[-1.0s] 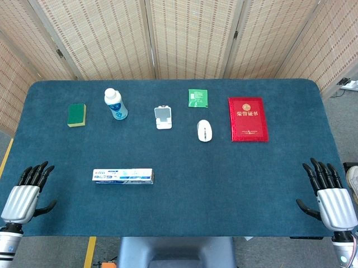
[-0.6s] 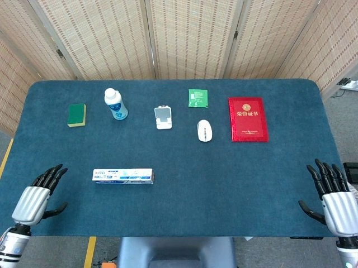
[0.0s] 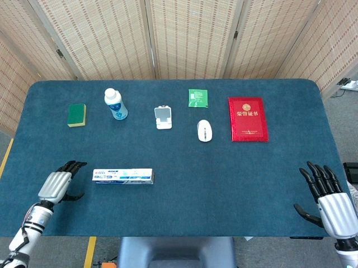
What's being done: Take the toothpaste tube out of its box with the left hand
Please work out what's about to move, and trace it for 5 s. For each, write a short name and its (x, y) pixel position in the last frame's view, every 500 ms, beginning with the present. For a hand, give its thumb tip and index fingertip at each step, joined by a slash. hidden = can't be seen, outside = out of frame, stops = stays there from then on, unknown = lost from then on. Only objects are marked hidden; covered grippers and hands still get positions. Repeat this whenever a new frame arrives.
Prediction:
blue and white toothpaste box: (123, 176) (123, 176) (123, 176) (124, 176) (126, 176) (129, 173) (129, 166) (122, 152) (111, 122) (115, 141) (117, 161)
left hand: (84, 194)/(87, 164) (94, 187)/(98, 163) (100, 185)/(103, 164) (102, 182)/(103, 167) (103, 181)/(104, 167) (105, 177)/(109, 160) (107, 165)/(113, 145) (105, 146)/(111, 130) (102, 126)/(108, 114) (100, 128)/(110, 115) (94, 149)/(102, 127)
right hand: (295, 205)/(300, 169) (298, 203)/(306, 166) (299, 202)/(307, 166) (299, 202)/(307, 166) (298, 203)/(306, 167) (296, 204)/(303, 168) (295, 204)/(301, 169) (296, 206)/(302, 170) (295, 206)/(301, 170) (294, 206)/(300, 170) (293, 206)/(298, 171)

